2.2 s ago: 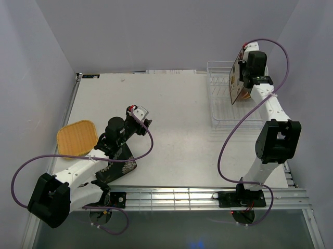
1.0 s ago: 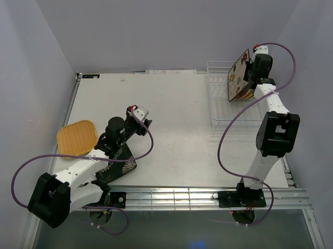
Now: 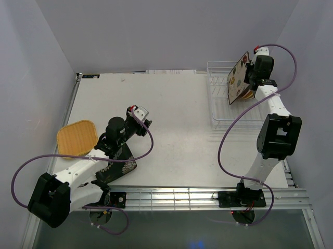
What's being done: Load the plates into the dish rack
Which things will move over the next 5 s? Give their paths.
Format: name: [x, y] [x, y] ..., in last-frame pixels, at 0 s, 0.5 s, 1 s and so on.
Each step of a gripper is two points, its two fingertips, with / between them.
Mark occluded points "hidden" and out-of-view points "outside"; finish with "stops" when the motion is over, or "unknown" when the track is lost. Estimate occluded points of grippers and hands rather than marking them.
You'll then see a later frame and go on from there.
left gripper: [134, 106]/[152, 121] [134, 106]/[152, 121] [134, 106]/[152, 121] [134, 106]/[152, 121] [132, 107]/[151, 121] [128, 107]/[148, 120] [109, 117]/[136, 124] [85, 135]/[119, 133] [77, 143]/[109, 140] [74, 148]/[103, 145] [70, 151]/[101, 148]
right gripper: [244, 75]/[247, 76] [242, 79]/[249, 81] [228, 83]/[236, 86] [214, 87]/[223, 90] [198, 107]/[208, 109] [184, 124]/[194, 125] [181, 124]/[191, 125] [178, 125]/[188, 125] [177, 125]/[187, 126] [175, 125]/[185, 126] [172, 125]/[182, 124]

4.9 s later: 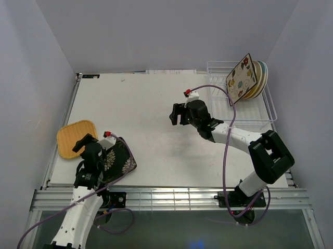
black square plate with white flowers: [114, 161] [106, 159] [101, 159] [101, 159] [100, 158] [100, 155] [100, 150] stops
left gripper: [73, 151]/[102, 148] [63, 153]/[96, 149] [64, 150]/[96, 148] [79, 142]/[98, 154] [94, 134]/[104, 154] [105, 124]/[117, 144] [111, 116]/[127, 137] [110, 121]/[126, 142] [107, 125]/[125, 146] [103, 130]/[122, 151] [103, 142]/[117, 168]
right gripper: [173, 125]/[183, 125] [170, 125]/[180, 124] [167, 124]/[176, 124] stops

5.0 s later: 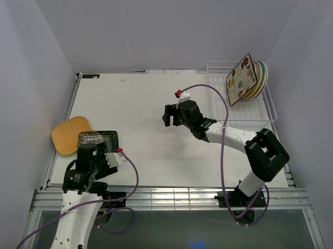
black square plate with white flowers: [98, 149] [98, 149] [99, 148] [100, 144] [102, 142] [105, 137] [113, 130] [130, 119] [140, 119] [147, 122] [150, 123]
left gripper: [104, 143]/[117, 170] [109, 152]/[117, 179] [110, 145]/[119, 169] [113, 148]/[117, 159] [113, 150]/[116, 157] [112, 147]/[114, 151] [113, 135]/[116, 138] [126, 124]/[129, 127] [134, 127]/[137, 130] [140, 133]/[143, 136] [143, 137]/[146, 140]
right gripper: [166, 126]/[176, 126] [166, 126]/[176, 126] [168, 127]/[177, 127] [168, 127]/[177, 127] [168, 127]/[177, 127] [168, 127]/[177, 127] [166, 126]/[176, 126] [166, 119]/[177, 124] [168, 118]/[180, 125] [171, 120]/[182, 127] [169, 119]/[179, 126]

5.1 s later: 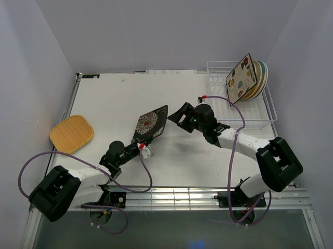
black square plate with white flowers: [151, 123] [153, 127] [152, 126] [152, 125] [151, 124] [150, 125] [153, 127] [159, 128] [165, 128] [171, 128] [172, 125]
left gripper: [144, 137]/[147, 141] [147, 141]/[149, 144] [148, 141]/[150, 144] [148, 141]/[150, 144] [147, 140]/[150, 143] [142, 139]/[153, 145] [143, 135]/[158, 146] [151, 132]/[163, 148] [156, 128]/[164, 148] [152, 120]/[160, 141] [139, 112]/[156, 129]
right gripper: [169, 118]/[178, 126] [168, 119]/[176, 126] [165, 119]/[171, 126] [164, 120]/[168, 124] [161, 120]/[164, 122] [160, 121]/[163, 124] [163, 122]/[166, 124] [169, 123]/[171, 125] [176, 123]/[178, 126] [183, 123]/[184, 126] [185, 120]/[186, 123]

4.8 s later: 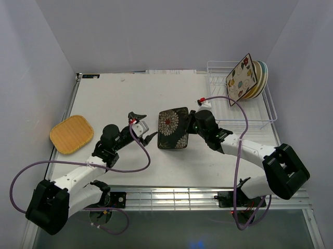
black square plate with white flowers: [173, 128] [171, 119] [178, 98] [199, 85] [214, 69] [221, 62] [226, 63] [231, 63] [227, 69] [225, 72] [230, 67]
left gripper: [146, 115]/[157, 133] [130, 106]/[155, 124] [123, 104]/[151, 119] stops
right gripper: [185, 123]/[186, 126] [184, 116]/[185, 119] [188, 99]/[189, 101] [203, 89]/[205, 90] [215, 76]/[218, 78] [220, 70]/[222, 71] [224, 71]/[226, 72] [228, 72]/[231, 72] [225, 77]/[228, 78] [224, 80]/[227, 80] [229, 75]/[232, 76]

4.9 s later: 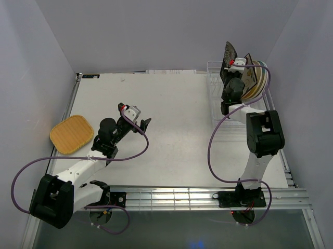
black square plate with white flowers: [228, 66] [234, 68] [233, 72] [231, 75] [230, 78] [229, 79] [229, 79] [232, 76] [240, 67] [236, 70] [232, 73]
right gripper: [228, 75]/[231, 76] [232, 76]/[235, 77] [232, 80]/[234, 80] [230, 82]/[232, 82] [228, 85]/[231, 85] [228, 85]/[231, 86] [228, 85]/[231, 85] [230, 83]/[233, 83] [238, 76]/[241, 77] [235, 78]/[237, 79] [231, 80]/[234, 81]

